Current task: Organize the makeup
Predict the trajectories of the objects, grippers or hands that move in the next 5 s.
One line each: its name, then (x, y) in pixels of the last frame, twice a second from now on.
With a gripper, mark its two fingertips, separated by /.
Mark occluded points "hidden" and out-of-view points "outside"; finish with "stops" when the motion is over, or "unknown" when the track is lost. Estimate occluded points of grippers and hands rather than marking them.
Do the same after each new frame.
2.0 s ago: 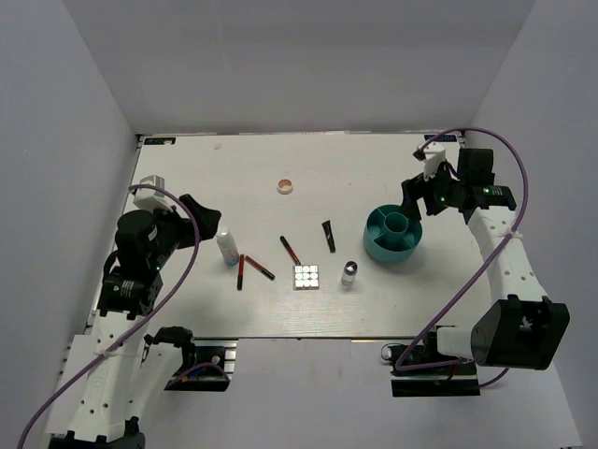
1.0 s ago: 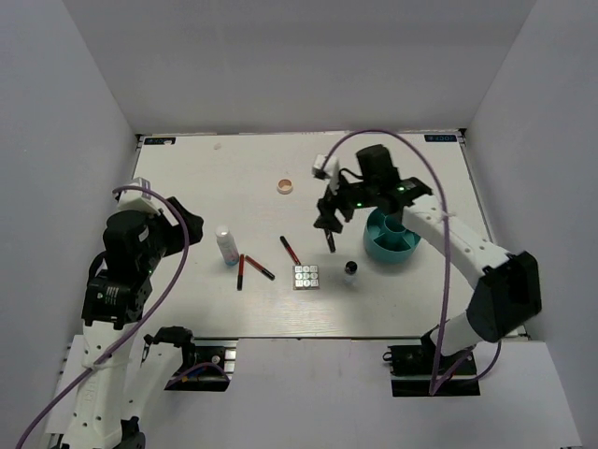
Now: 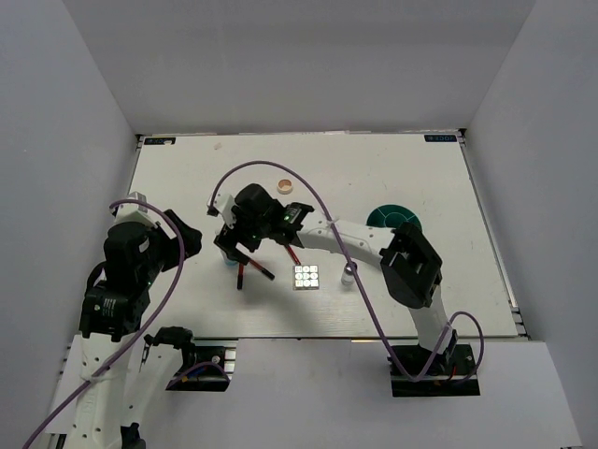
white bottle with blue base: (227, 246) (227, 246) (229, 242) (252, 205) (336, 175) (397, 203) (399, 217) (395, 222) stops
robot's left gripper: (171, 244)/(198, 231) (173, 245)/(200, 232) (172, 247)/(199, 234) (188, 238)/(213, 231) (202, 243)/(224, 237) (210, 240)/(231, 235) (213, 242)/(234, 237) (214, 247)/(235, 241) (218, 263)/(238, 254) (223, 269)/(239, 261) (229, 264)/(240, 261)
robot's right gripper: (229, 256)/(240, 231) (220, 251)/(231, 228) (220, 249)/(225, 235) (241, 201)/(249, 187) (332, 167)/(345, 155) (388, 197)/(405, 187) (395, 212)/(411, 205) (389, 221)/(403, 214) (384, 221)/(403, 213) (390, 191)/(410, 182) (390, 180)/(401, 175)

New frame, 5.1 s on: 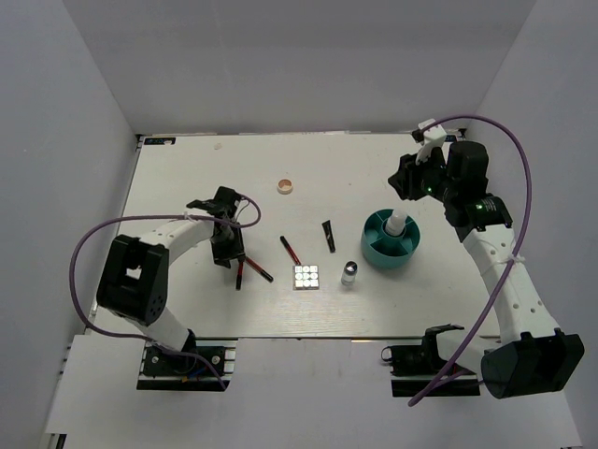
red lip gloss tube with black cap: (240, 272) (241, 272) (242, 268) (270, 240) (339, 207) (376, 209) (376, 215) (374, 222) (372, 227) stops
robot's left gripper: (230, 266)/(241, 264) (236, 271)/(244, 270) (239, 267)/(241, 267) (270, 217)/(272, 217) (347, 194)/(348, 194) (380, 209)/(381, 209) (378, 209)/(381, 211) (374, 210)/(382, 213) (325, 176)/(339, 176) (252, 252)/(270, 241) (244, 269)/(258, 259)
robot's right gripper: (389, 179)/(400, 174) (389, 178)/(399, 173) (390, 178)/(401, 174) (387, 185)/(395, 182) (391, 186)/(391, 186) (395, 185)/(396, 185) (397, 185)/(398, 184) (395, 185)/(398, 184) (384, 197)/(395, 189) (384, 178)/(394, 173) (383, 184)/(395, 178)

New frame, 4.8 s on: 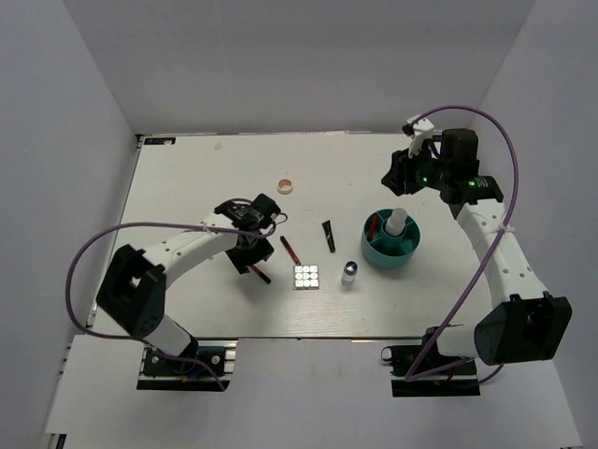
red lip gloss tube with black cap: (258, 270) (258, 270) (260, 270) (266, 268) (269, 267) (265, 269) (287, 237) (334, 208) (367, 206) (375, 218) (373, 223)
robot's left gripper: (247, 270)/(263, 259) (238, 270)/(250, 262) (242, 268)/(252, 262) (249, 256)/(264, 247) (256, 257)/(271, 250) (260, 260)/(263, 259) (274, 237)/(278, 237) (343, 187)/(346, 188) (374, 183)/(376, 183) (377, 197)/(380, 197) (370, 199)/(378, 201)
robot's right gripper: (383, 180)/(394, 174) (383, 184)/(396, 178) (383, 184)/(396, 178) (384, 186)/(396, 180) (384, 186)/(397, 180) (384, 186)/(397, 179) (382, 186)/(397, 179) (390, 182)/(391, 182) (396, 185)/(398, 184) (398, 186)/(400, 184) (392, 187)/(403, 183)

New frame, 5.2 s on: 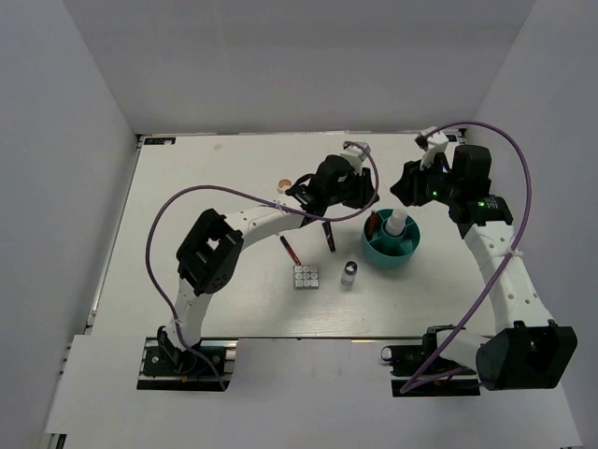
red lip gloss tube with black cap: (291, 251) (291, 251) (291, 251) (291, 251) (291, 251) (291, 251) (292, 250) (296, 249) (305, 238) (323, 220) (353, 216)
robot's left gripper: (371, 195)/(379, 197) (298, 183)/(325, 185) (250, 245)/(277, 236) (235, 258)/(261, 245) (228, 263)/(255, 249) (227, 265)/(253, 250) (226, 265)/(253, 251) (227, 265)/(253, 250) (230, 263)/(255, 248) (234, 264)/(258, 249) (241, 263)/(265, 251)
robot's right gripper: (391, 188)/(402, 183) (364, 192)/(372, 184) (299, 222)/(307, 213) (281, 240)/(291, 230) (276, 248)/(286, 239) (278, 249)/(287, 240) (283, 245)/(289, 239) (287, 240)/(288, 238) (296, 238)/(297, 236) (310, 197)/(312, 196) (344, 197)/(346, 196)

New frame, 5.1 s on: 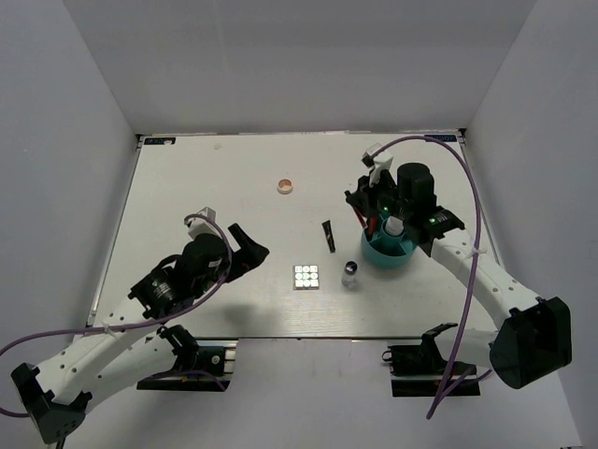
red lip gloss tube with black cap: (360, 215) (373, 205) (371, 209) (368, 214) (367, 219) (365, 223) stops
robot's left gripper: (242, 262)/(267, 250) (245, 262)/(269, 250) (245, 264)/(269, 252) (244, 267)/(268, 255) (245, 268)/(268, 256) (245, 268)/(268, 256) (244, 268)/(268, 257) (244, 269)/(268, 257) (244, 270)/(267, 259) (251, 273)/(273, 265) (256, 271)/(276, 264)
robot's right gripper: (348, 197)/(350, 195) (365, 184)/(368, 183) (363, 187)/(365, 186) (364, 193)/(367, 192) (361, 198)/(363, 197) (362, 204)/(364, 203) (364, 208)/(366, 207) (361, 209)/(369, 207) (352, 201)/(362, 196) (316, 232)/(322, 211) (331, 256)/(331, 239)

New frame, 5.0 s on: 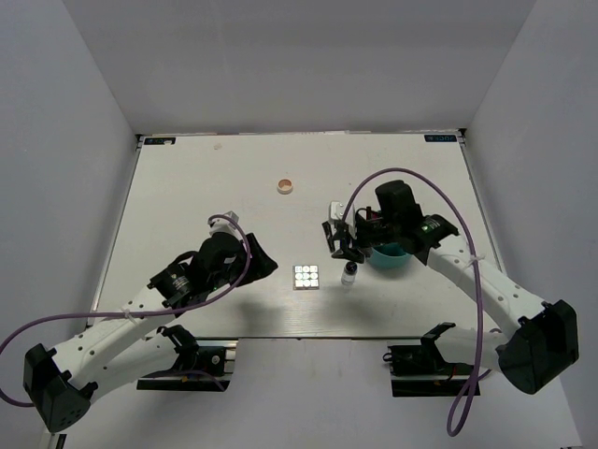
small clear bottle with dark cap: (349, 274) (349, 274) (349, 274) (349, 274) (347, 275) (367, 232) (393, 177) (401, 176) (400, 198) (400, 210) hidden
robot's right gripper: (331, 256)/(331, 239) (344, 277)/(344, 251) (345, 273)/(346, 253) (347, 276)/(347, 258) (347, 277)/(347, 265) (339, 227)/(342, 214) (387, 169)/(396, 160) (400, 171)/(407, 163) (395, 200)/(401, 192) (396, 210)/(402, 203) (393, 213)/(402, 201)

